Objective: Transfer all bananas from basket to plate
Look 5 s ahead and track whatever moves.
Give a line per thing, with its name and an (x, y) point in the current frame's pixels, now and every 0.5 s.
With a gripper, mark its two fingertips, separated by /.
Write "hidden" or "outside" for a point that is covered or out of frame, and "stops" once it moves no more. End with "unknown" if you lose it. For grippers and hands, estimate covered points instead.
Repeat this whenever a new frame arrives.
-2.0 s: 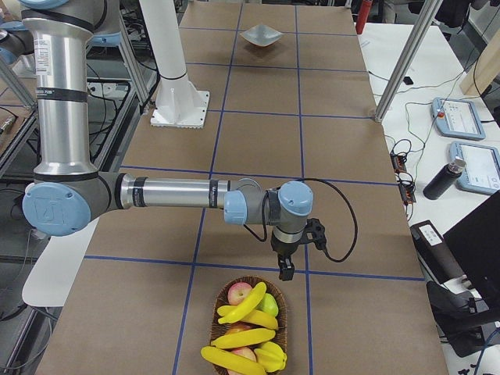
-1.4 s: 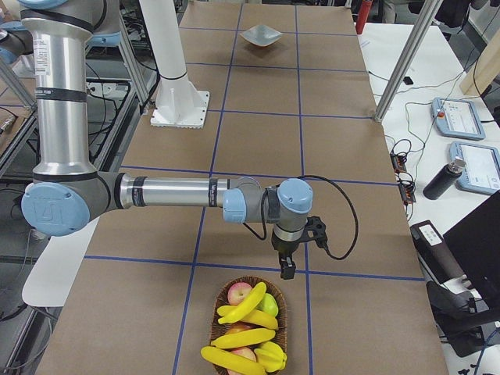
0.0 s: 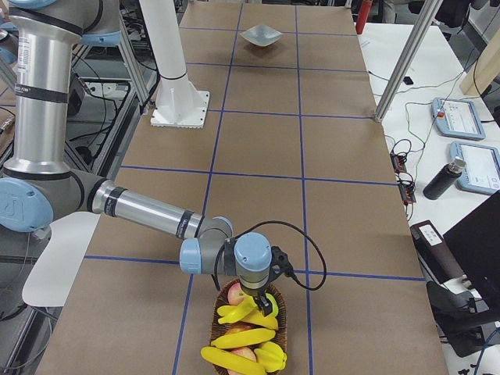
yellow banana: (245, 305) (245, 305) (260, 298) (280, 286) (313, 255) (325, 217) (330, 176) (322, 143) (311, 114) (299, 85) (289, 67)
robot's left gripper: outside/(274, 1) outside/(274, 2) outside/(273, 2) outside/(274, 1) outside outside/(299, 1) (311, 16)/(304, 20) (307, 38)/(300, 37) (303, 45)/(299, 41) (299, 52)/(299, 45) (295, 57)/(298, 48)
robot's right gripper: (247, 283)/(262, 308) (245, 292)/(257, 312) (252, 293)/(259, 304) (277, 282)/(284, 293) (312, 253)/(316, 265) (331, 210)/(334, 220) (330, 171)/(332, 180) (321, 136)/(323, 145) (309, 102)/(310, 111) (296, 78)/(297, 87) (282, 64)/(284, 72)

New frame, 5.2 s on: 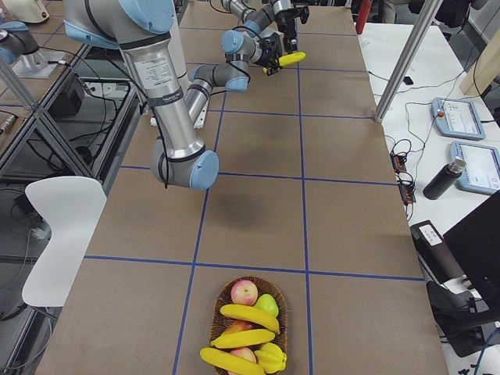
yellow banana: (284, 61) (284, 60) (283, 57) (282, 52) (281, 47) (276, 40) (270, 32) (267, 33) (264, 35) stops
robot's left gripper: (292, 60)/(294, 52) (288, 63)/(289, 56) (288, 63)/(289, 59) (289, 61)/(290, 58) (283, 56)/(284, 53) (273, 49)/(273, 48) (271, 36)/(269, 37) (272, 37)/(270, 39) (273, 38)/(269, 41) (281, 30)/(272, 35) (288, 23)/(280, 26)
robot's right gripper: (279, 60)/(281, 69) (279, 58)/(280, 67) (278, 56)/(279, 64) (273, 50)/(277, 68) (285, 70)/(288, 90) (307, 112)/(307, 133) (315, 165)/(317, 188) (314, 215)/(322, 240) (309, 242)/(319, 269) (304, 258)/(316, 287) (281, 285)/(291, 316)

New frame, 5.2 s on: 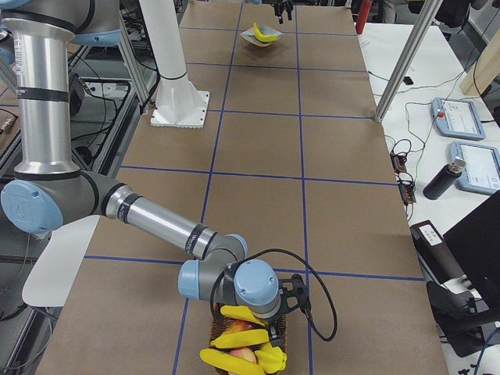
yellow banana: (232, 362) (232, 362) (232, 362) (232, 362) (233, 362) (235, 362) (242, 356) (262, 336) (281, 315) (298, 286) (308, 225)
robot's left gripper: (289, 23)/(281, 26) (290, 22)/(281, 25) (289, 21)/(281, 24) (289, 21)/(281, 24) (289, 21)/(281, 24) (290, 20)/(281, 24) (290, 20)/(281, 24) (289, 21)/(281, 24) (290, 22)/(281, 25) (297, 22)/(289, 25) (303, 23)/(297, 23)
robot's right gripper: (268, 302)/(277, 335) (248, 339)/outside (237, 353)/outside (240, 357)/outside (245, 352)/outside (245, 354)/outside (247, 363)/outside (264, 358)/outside (290, 340)/(289, 358) (312, 280)/(311, 295) (323, 217)/(321, 229)

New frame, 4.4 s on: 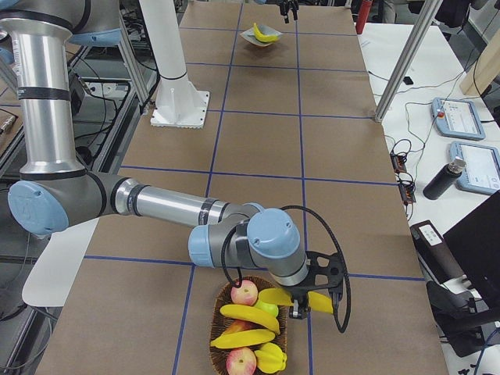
yellow banana: (296, 299) (306, 238) (316, 176) (322, 118) (307, 79) (292, 69) (288, 63) (285, 58) (278, 54) (271, 49) (270, 42)
robot's left gripper: (295, 22)/(287, 25) (303, 22)/(297, 22) (299, 30)/(293, 27) (290, 49)/(284, 44) (284, 56)/(278, 50) (278, 58)/(272, 52) (276, 60)/(270, 54) (270, 64)/(265, 60) (266, 66)/(263, 64) (269, 61)/(267, 60) (267, 45)/(263, 46)
robot's right gripper: (308, 295)/(306, 311) (322, 230)/(320, 242) (326, 170)/(323, 181) (325, 110)/(321, 120) (308, 75)/(304, 85) (292, 64)/(289, 73) (287, 59)/(284, 67) (286, 56)/(284, 65) (294, 50)/(289, 68) (311, 75)/(304, 96) (314, 127)/(310, 147)

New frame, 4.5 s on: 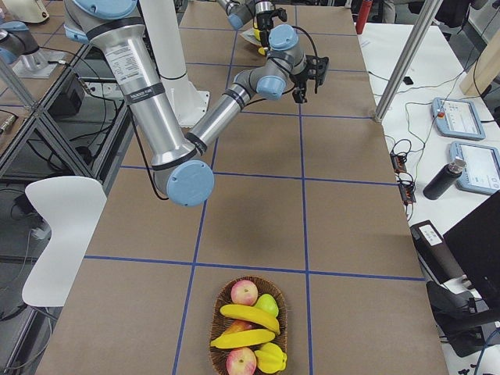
yellow banana: (270, 48) (270, 42) (270, 35) (269, 30) (267, 31) stops
robot's left gripper: (269, 60)/(267, 59) (267, 44)/(263, 45) (264, 32)/(259, 34) (263, 32)/(258, 34) (266, 31)/(255, 35) (271, 25)/(260, 29) (283, 24)/(273, 25) stops
robot's right gripper: (311, 79)/(305, 100) (314, 131)/(310, 151) (311, 186)/(314, 208) (304, 234)/(312, 260) (302, 244)/(310, 272) (299, 255)/(307, 284) (283, 285)/(290, 318) (243, 307)/(245, 341) (223, 326)/(225, 356) (223, 335)/(224, 363) (229, 342)/(229, 355)

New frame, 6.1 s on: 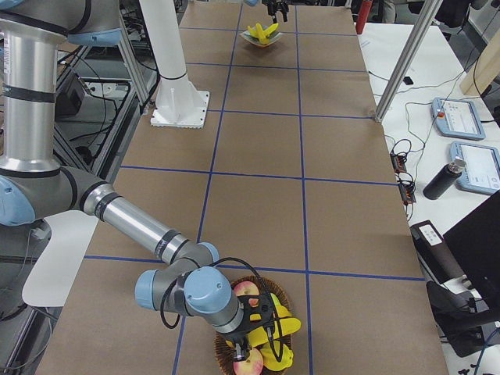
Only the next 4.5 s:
yellow banana: (270, 332) (299, 300) (328, 267) (343, 223) (341, 166) (337, 117) (323, 89) (310, 66) (303, 58) (296, 50)
robot's left gripper: (285, 24)/(275, 26) (285, 24)/(275, 26) (286, 25)/(277, 26) (294, 26)/(285, 26) (294, 36)/(288, 31) (289, 48)/(286, 39) (291, 48)/(291, 35) (291, 48)/(293, 35) (294, 51)/(298, 38) (292, 54)/(296, 42)
robot's right gripper: (248, 334)/(249, 348) (271, 332)/(273, 347) (308, 290)/(309, 304) (320, 222)/(320, 233) (321, 163)/(320, 173) (317, 115)/(316, 124) (305, 83)/(304, 92) (291, 68)/(291, 76) (283, 59)/(283, 67) (278, 53)/(278, 62)

